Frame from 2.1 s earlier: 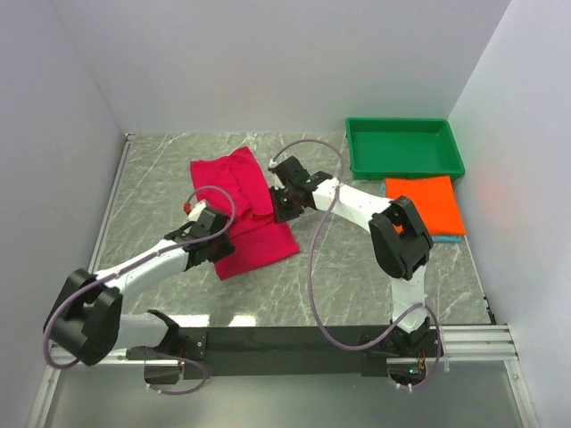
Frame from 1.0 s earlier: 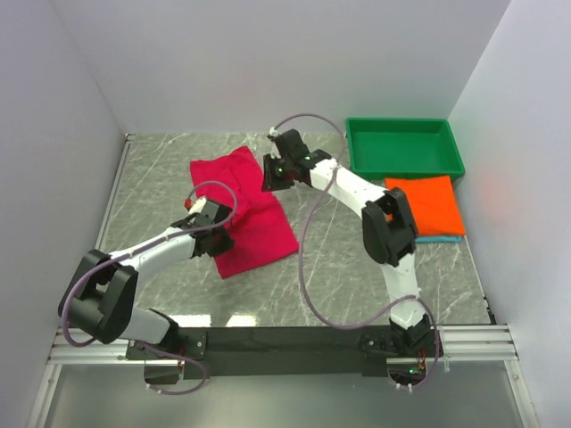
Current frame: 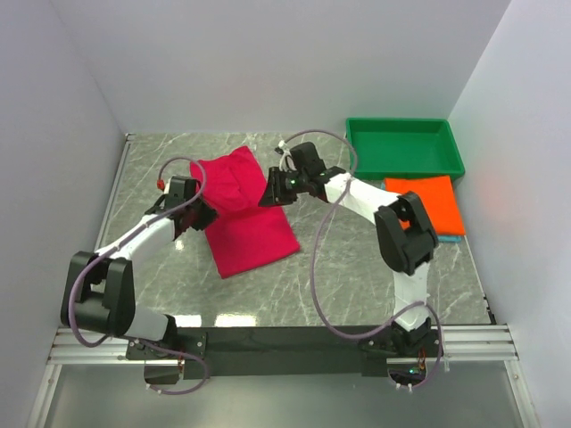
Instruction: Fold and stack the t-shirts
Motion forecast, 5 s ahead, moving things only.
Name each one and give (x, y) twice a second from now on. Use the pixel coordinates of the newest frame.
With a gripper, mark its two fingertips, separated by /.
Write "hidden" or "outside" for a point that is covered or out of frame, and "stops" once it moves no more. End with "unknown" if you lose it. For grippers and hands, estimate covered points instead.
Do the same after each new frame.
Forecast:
red t-shirt: (243, 212) (243, 209) (243, 209) (242, 210) (241, 211) (241, 211) (241, 211) (241, 212) (244, 216) (264, 235) (264, 235)
robot's left gripper: (215, 218)/(219, 214) (225, 217)/(227, 215) (214, 212)/(221, 201) (227, 257)/(231, 252) (222, 264)/(226, 258) (217, 272)/(221, 266) (217, 273)/(220, 268) (191, 263)/(210, 244) (188, 265)/(207, 248) (202, 259)/(216, 247) (232, 218)/(243, 212)
robot's right gripper: (259, 204)/(264, 205) (258, 205)/(263, 207) (267, 201)/(271, 203) (276, 237)/(278, 238) (288, 245)/(289, 247) (257, 249)/(259, 250) (260, 258)/(263, 259) (273, 234)/(282, 232) (282, 258)/(290, 255) (297, 282)/(306, 279) (291, 180)/(297, 181)

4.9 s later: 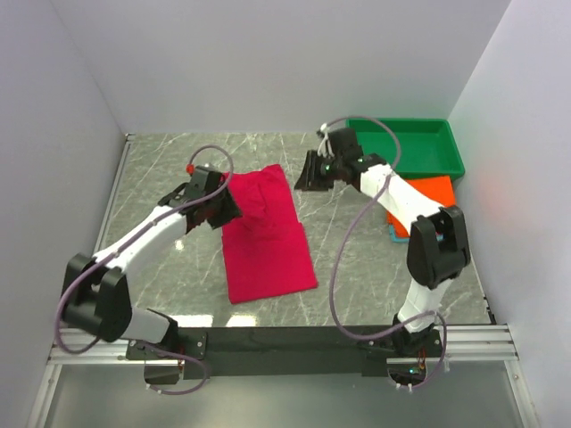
red t-shirt: (264, 235) (264, 235) (264, 235) (265, 235) (265, 235) (265, 235) (265, 235) (265, 235) (265, 235) (267, 244) (270, 261)
robot's left gripper: (230, 220)/(241, 213) (237, 221)/(246, 216) (235, 232)/(243, 228) (221, 238)/(240, 226) (212, 275)/(234, 261) (223, 296)/(241, 287) (227, 299)/(242, 292) (232, 301)/(245, 295) (241, 299)/(241, 299) (240, 294)/(240, 294) (245, 339)/(245, 339)
robot's right gripper: (293, 188)/(300, 189) (269, 173)/(273, 175) (270, 174)/(274, 178) (277, 169)/(284, 174) (296, 213)/(311, 216) (305, 277)/(321, 278) (303, 282)/(318, 283) (303, 288)/(316, 288) (307, 288)/(308, 288) (309, 281)/(309, 281) (324, 322)/(324, 322)

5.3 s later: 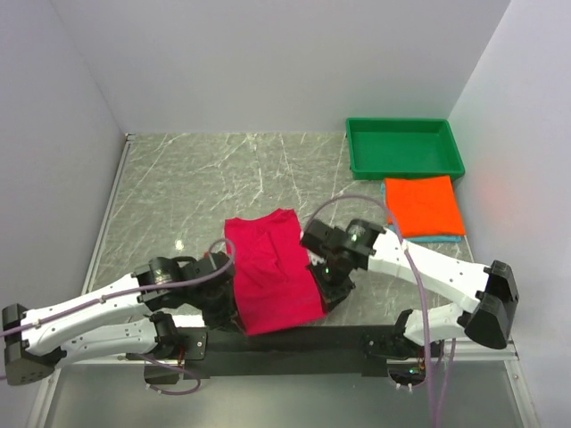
red t-shirt: (272, 272) (269, 260) (268, 253) (267, 251) stops
robot's left gripper: (243, 328)/(243, 328) (232, 275)/(232, 275) (229, 239)/(229, 239) (219, 235)/(235, 225) (223, 233)/(232, 227) (231, 220)/(236, 217) (218, 204)/(234, 191) (236, 260)/(237, 259) (233, 262)/(234, 261) (231, 263)/(233, 261) (236, 265)/(239, 264)
robot's right gripper: (325, 310)/(325, 310) (307, 259)/(307, 259) (299, 225)/(299, 225) (291, 214)/(301, 213) (283, 215)/(291, 214) (282, 205)/(287, 207) (289, 191)/(294, 193) (278, 251)/(282, 253) (291, 251)/(295, 254) (299, 244)/(302, 246) (258, 266)/(261, 266)

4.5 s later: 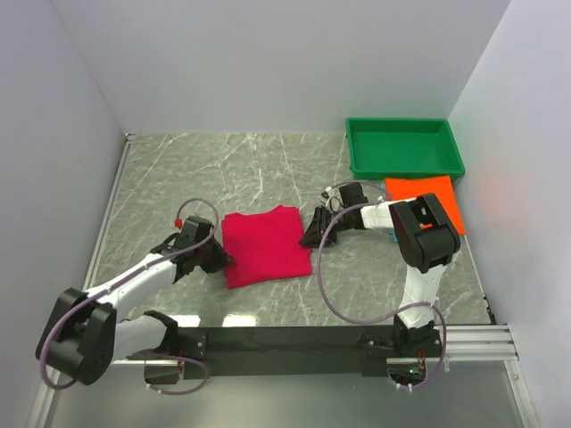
red t-shirt: (265, 247) (265, 248) (265, 248) (265, 248) (265, 248) (265, 248) (265, 248) (265, 248) (265, 248) (278, 242) (330, 223)
robot's left gripper: (231, 262)/(234, 259) (236, 267)/(238, 265) (231, 276)/(233, 275) (252, 239)/(279, 238) (300, 255)/(318, 268) (306, 264)/(317, 273) (304, 269)/(304, 269) (304, 258)/(304, 258) (309, 259)/(309, 259) (299, 245)/(323, 255) (189, 182)/(217, 170)
robot's right gripper: (299, 243)/(303, 246) (257, 269)/(259, 269) (263, 274)/(265, 275) (328, 216)/(346, 220) (358, 224)/(382, 236) (359, 234)/(380, 249) (342, 236)/(359, 249) (299, 245)/(313, 257) (273, 244)/(285, 252) (295, 241)/(296, 241) (351, 216)/(352, 216)

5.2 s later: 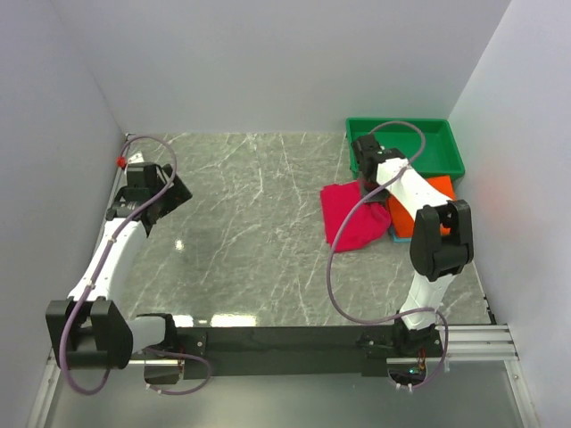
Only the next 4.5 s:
red t-shirt: (356, 214) (387, 205) (413, 202) (415, 205) (420, 205) (425, 204) stops
robot's left gripper: (162, 210)/(187, 192) (162, 212)/(187, 194) (163, 211)/(187, 194) (164, 213)/(188, 195) (163, 213)/(188, 196) (163, 213)/(188, 195) (153, 202)/(178, 183) (94, 225)/(118, 199) (108, 244)/(134, 220) (121, 239)/(146, 218)
robot's right gripper: (374, 206)/(376, 205) (401, 189)/(403, 189) (433, 187)/(435, 187) (434, 195)/(439, 195) (442, 204)/(460, 208) (451, 195)/(473, 207) (460, 168)/(485, 191) (450, 199)/(481, 218) (448, 219)/(477, 234) (439, 212)/(469, 226)

